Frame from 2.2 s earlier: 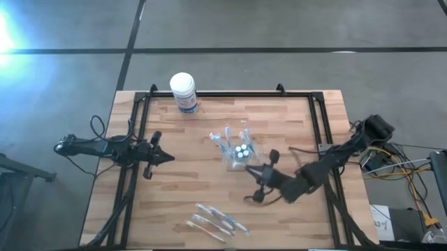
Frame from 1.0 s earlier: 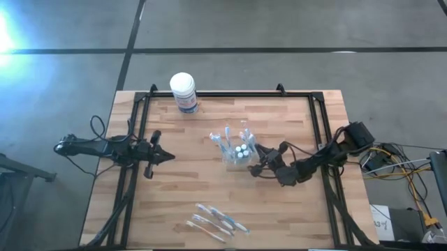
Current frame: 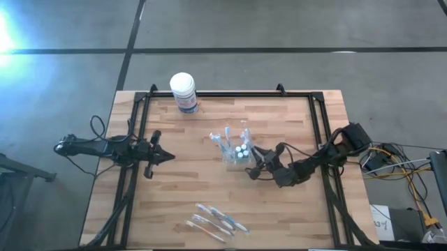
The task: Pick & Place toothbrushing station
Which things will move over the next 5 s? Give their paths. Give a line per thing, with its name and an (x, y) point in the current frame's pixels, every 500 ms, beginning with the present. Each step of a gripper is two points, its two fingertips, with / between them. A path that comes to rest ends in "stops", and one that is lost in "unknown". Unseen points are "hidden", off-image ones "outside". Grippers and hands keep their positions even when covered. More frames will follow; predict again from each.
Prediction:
robot's left gripper: (175, 158)/(175, 159) (175, 158)/(175, 159) (175, 158)/(175, 158) (174, 155)/(174, 155) (170, 148)/(170, 148) (166, 142)/(166, 143) (164, 141)/(164, 141) (165, 142)/(165, 143) (165, 144)/(165, 145) (164, 152)/(163, 153) (164, 153)/(164, 154)
robot's right gripper: (251, 149)/(253, 147) (252, 151)/(257, 145) (263, 172)/(263, 172) (261, 184)/(261, 184) (255, 198)/(255, 198) (257, 197)/(257, 197) (273, 174)/(273, 174) (262, 182)/(262, 182) (244, 208)/(244, 208) (234, 228)/(236, 221) (236, 230)/(240, 220)

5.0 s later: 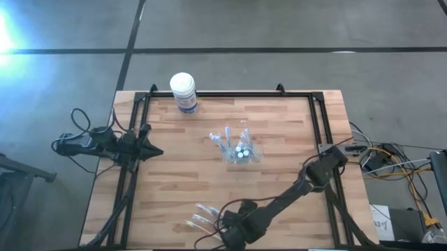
wrapped blue toothbrush: (230, 220) (230, 220) (230, 216) (227, 203) (230, 190) (232, 179) (231, 170) (229, 165) (229, 162) stops
robot's left gripper: (164, 153)/(164, 154) (164, 153)/(164, 154) (164, 153)/(164, 154) (164, 153)/(164, 154) (166, 154)/(166, 155) (171, 155)/(171, 156) (182, 155)/(181, 157) (195, 146)/(195, 157) (212, 147)/(212, 159) (232, 153)/(231, 165) (233, 156)/(232, 167)
robot's right gripper: (236, 230)/(240, 220) (242, 226)/(244, 218) (245, 220)/(245, 219) (243, 208)/(243, 207) (234, 198)/(234, 197) (235, 176)/(235, 175) (232, 170)/(232, 170) (231, 162)/(231, 161) stops

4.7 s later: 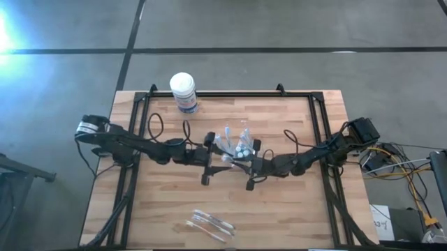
wrapped blue toothbrush: (228, 161) (228, 161) (226, 162) (205, 156) (191, 151) (203, 148) (215, 145) (225, 143) stops
robot's left gripper: (233, 155)/(232, 167) (233, 158)/(232, 164) (231, 162)/(230, 163) (209, 153)/(209, 155) (195, 150)/(195, 151) (203, 152)/(203, 153) (219, 146)/(220, 147) (228, 145)/(228, 146) (230, 148)/(230, 149) (230, 148)/(231, 152) (227, 146)/(229, 153)
robot's right gripper: (231, 161)/(231, 160) (230, 161)/(230, 161) (230, 162)/(230, 159) (230, 164)/(231, 158) (232, 169)/(232, 166) (238, 174)/(238, 174) stops

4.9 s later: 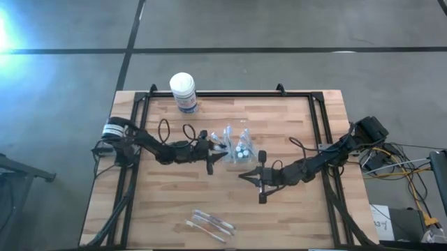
wrapped toothbrush: (214, 220) (214, 220) (214, 220) (214, 220) (214, 220) (214, 220) (214, 220) (214, 220) (216, 219) (215, 212) (210, 201)
robot's left gripper: (227, 146)/(229, 152) (220, 143)/(222, 150) (188, 145)/(187, 153) (174, 151)/(174, 152) stops
robot's right gripper: (239, 176)/(239, 176) (239, 176)/(239, 176) (239, 176)/(239, 176) (237, 174)/(237, 174) (235, 187)/(235, 187) (220, 215)/(221, 209) (219, 225)/(223, 214) (222, 224)/(225, 214) (226, 220)/(229, 213) (230, 216)/(231, 213) (221, 207)/(221, 207)

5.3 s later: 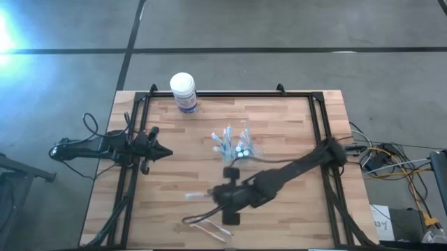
wrapped toothbrush: (207, 194) (226, 178) (245, 162) (244, 160) (242, 158) (240, 156) (238, 158) stops
robot's left gripper: (173, 153)/(173, 154) (173, 153)/(173, 154) (173, 152)/(173, 152) (184, 144)/(184, 147) (210, 146)/(210, 153) (236, 152)/(234, 160) (245, 156)/(244, 163) (241, 156)/(240, 164) stops
robot's right gripper: (218, 198)/(218, 198) (237, 172)/(237, 172) (246, 165)/(246, 165) (246, 162)/(246, 162) (245, 160)/(245, 159) stops

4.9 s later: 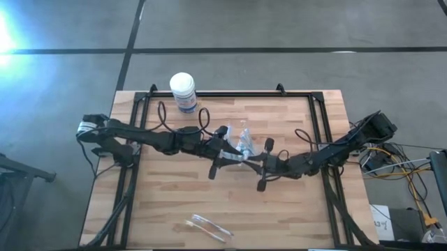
wrapped toothbrush: (236, 158) (236, 158) (235, 159) (234, 159) (234, 160) (235, 161) (236, 162) (235, 163) (242, 165) (258, 160) (264, 149)
robot's left gripper: (242, 153)/(241, 161) (246, 154)/(245, 161) (245, 156)/(244, 160) (244, 159)/(243, 160) (243, 159)/(243, 160) (243, 162)/(243, 163) (244, 161)/(244, 162) (244, 161)/(244, 163) (235, 157)/(232, 170) (194, 154)/(192, 160) (175, 152)/(175, 152)
robot's right gripper: (242, 161)/(242, 159) (238, 162)/(239, 161) (239, 162)/(239, 161) (239, 167)/(240, 164) (242, 170)/(244, 159) (240, 165)/(243, 155) (238, 165)/(240, 158) (239, 163)/(239, 162) (242, 168)/(242, 167) (257, 160)/(257, 159) (259, 144)/(260, 144)

